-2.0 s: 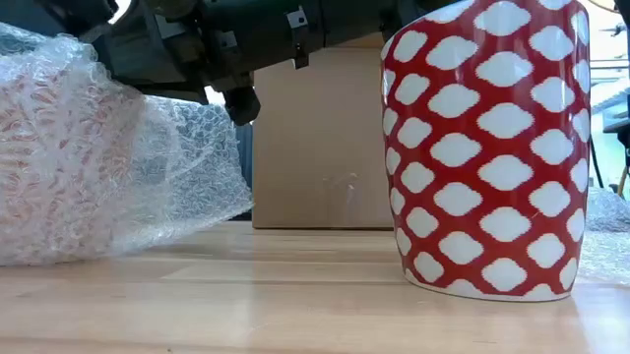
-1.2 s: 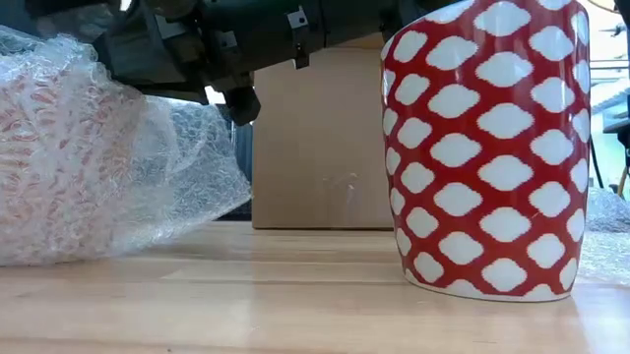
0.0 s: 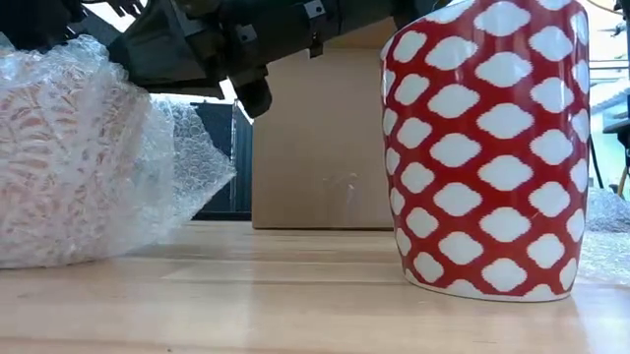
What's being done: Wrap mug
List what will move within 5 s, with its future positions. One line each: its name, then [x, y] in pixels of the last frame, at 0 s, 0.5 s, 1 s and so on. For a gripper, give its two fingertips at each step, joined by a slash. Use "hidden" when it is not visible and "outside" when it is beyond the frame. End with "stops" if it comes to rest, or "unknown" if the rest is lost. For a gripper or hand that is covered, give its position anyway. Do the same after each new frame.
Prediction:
left gripper: [41, 88]/[59, 84] [39, 88]/[57, 84] [39, 88]/[57, 83] [39, 87]/[57, 83] [39, 87]/[57, 83] [39, 87]/[57, 83] [39, 87]/[57, 83] [43, 85]/[61, 80] [49, 82]/[74, 77] [59, 66]/[111, 63] [41, 37]/[104, 42]
right gripper: [85, 76]/[98, 87] [77, 69]/[96, 92] [81, 56]/[102, 75] [86, 44]/[107, 57] [85, 53]/[117, 81] [84, 61]/[123, 98] [84, 61]/[123, 98] [89, 63]/[123, 97] [93, 65]/[122, 96] stops

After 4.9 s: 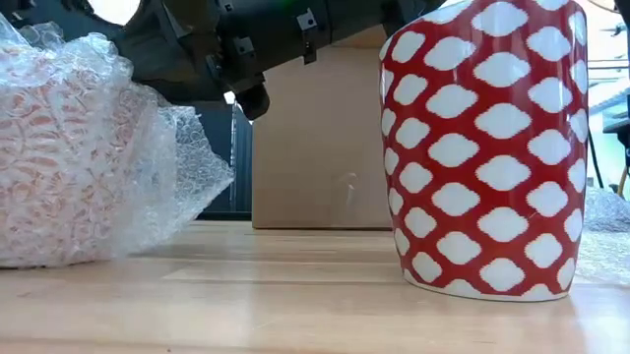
left gripper: [39, 34]/[103, 39] [48, 48]/[105, 51] [57, 63]/[107, 62] [64, 74]/[108, 71] [63, 77]/[99, 73] [59, 87]/[79, 81] [50, 88]/[69, 83] [44, 88]/[62, 84] [43, 88]/[61, 84] [52, 74]/[70, 70] [74, 57]/[92, 54]
right gripper: [94, 67]/[122, 96] [94, 67]/[122, 96] [94, 67]/[122, 96] [94, 67]/[122, 96] [94, 66]/[122, 96] [89, 61]/[120, 94] [80, 52]/[109, 83] [72, 52]/[106, 90] [71, 55]/[108, 96] stops

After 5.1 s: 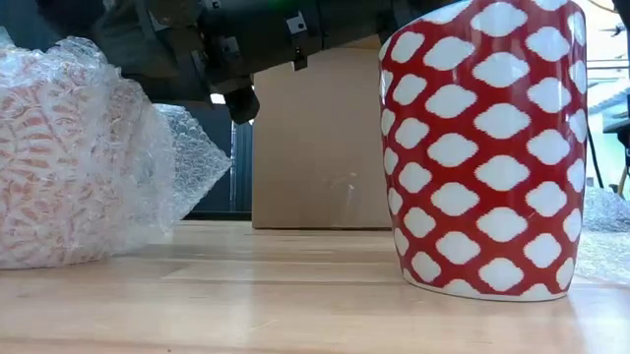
orange floral mug in bubble wrap: [48, 160] [48, 160] [48, 160] [58, 160] [74, 159] [82, 159] [82, 159] [78, 158] [76, 158] [69, 158] [61, 158]
left gripper: [79, 54]/[96, 51] [58, 27]/[73, 22] [44, 53]/[63, 48] [54, 86]/[77, 81] [75, 98]/[101, 93] [85, 103]/[111, 98] [95, 97]/[120, 92] [108, 88]/[132, 83] [108, 81]/[129, 76] [98, 83]/[119, 79] [90, 88]/[112, 84]
right gripper: [71, 55]/[108, 96] [71, 55]/[108, 96] [71, 55]/[108, 96] [111, 79]/[142, 110] [178, 119]/[198, 132] [166, 101]/[185, 120] [134, 76]/[158, 106] [129, 75]/[154, 106] [129, 75]/[155, 105] [121, 69]/[149, 99] [107, 61]/[139, 93]

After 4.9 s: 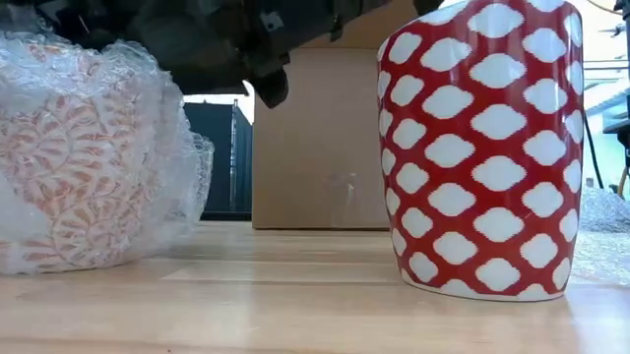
orange floral mug in bubble wrap: [61, 158] [60, 158] [59, 157] [67, 156] [78, 155] [94, 154] [106, 153] [113, 157] stops
left gripper: [91, 88]/[112, 84] [90, 88]/[113, 84] [89, 88]/[113, 84] [81, 86]/[112, 81] [71, 83]/[111, 78] [59, 81]/[112, 74] [49, 79]/[113, 71] [53, 103]/[134, 92] [54, 110]/[142, 98] stops
right gripper: [108, 61]/[140, 92] [104, 61]/[138, 93] [99, 61]/[136, 94] [104, 61]/[139, 94] [111, 61]/[143, 94] [112, 59]/[146, 93] [113, 57]/[148, 92] [119, 57]/[152, 92] [185, 38]/[202, 65] [160, 26]/[172, 39] [165, 95]/[191, 87]

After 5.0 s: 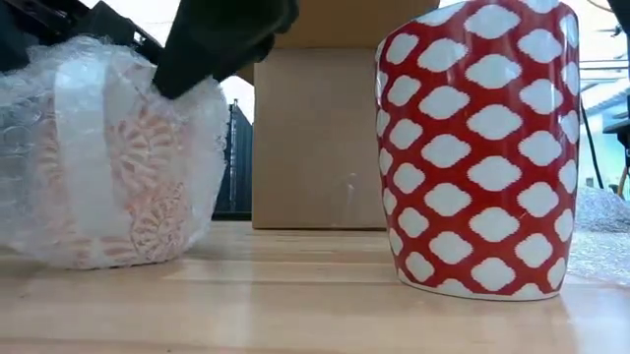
orange floral mug in bubble wrap: [114, 157] [112, 157] [132, 103] [152, 48] [167, 5] hidden hidden hidden hidden hidden hidden
left gripper: [54, 110]/[143, 98] [51, 108]/[140, 96] outside outside outside outside [106, 35]/[142, 28] [138, 64]/[162, 59] [169, 94]/[182, 91] [167, 102]/[178, 99] [166, 111]/[175, 106]
right gripper: [165, 95]/[191, 87] [138, 119]/[159, 110] outside outside outside outside outside outside [335, 89]/[360, 89] [329, 93]/[360, 93] [322, 97]/[359, 97]

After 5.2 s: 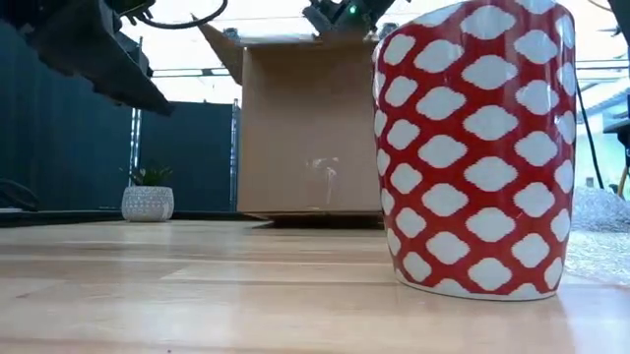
red and white patterned mug: [474, 149] [474, 149] [474, 149] [474, 149] [474, 149] [474, 149] [474, 149] [474, 149] [481, 151] [492, 153] [504, 156]
right gripper: [320, 98]/[359, 98] outside outside outside outside outside outside [497, 84]/[546, 84] [489, 90]/[534, 89] [476, 100]/[513, 98] [463, 111]/[491, 106]

